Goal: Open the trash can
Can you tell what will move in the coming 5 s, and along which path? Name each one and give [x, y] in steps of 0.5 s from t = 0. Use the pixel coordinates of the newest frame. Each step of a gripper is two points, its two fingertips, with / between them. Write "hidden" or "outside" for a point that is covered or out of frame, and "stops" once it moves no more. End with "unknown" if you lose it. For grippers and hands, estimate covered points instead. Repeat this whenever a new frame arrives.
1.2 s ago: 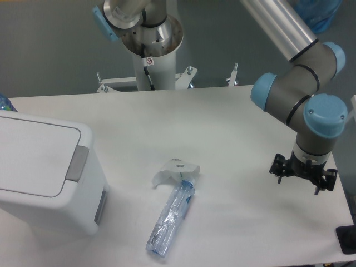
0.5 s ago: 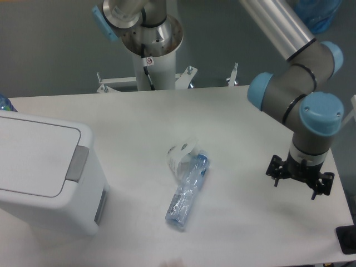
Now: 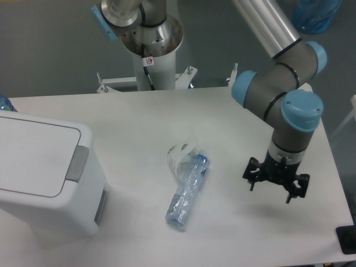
gripper: [290, 199]/[256, 188] [258, 209]/[223, 203] [208, 207]/[170, 204] [152, 192]/[110, 180] [117, 167]/[73, 148] [123, 174]/[79, 156] [112, 178]/[71, 161] [112, 179]/[71, 162] [114, 183]/[73, 166] [114, 185]/[74, 168] [126, 183]/[86, 169]

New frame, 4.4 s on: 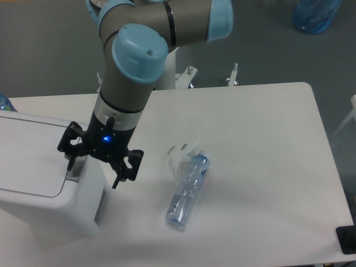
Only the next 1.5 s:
gripper: [114, 185]/[73, 168] [125, 183]/[85, 169] [125, 184]/[85, 169] [144, 188]/[101, 175]

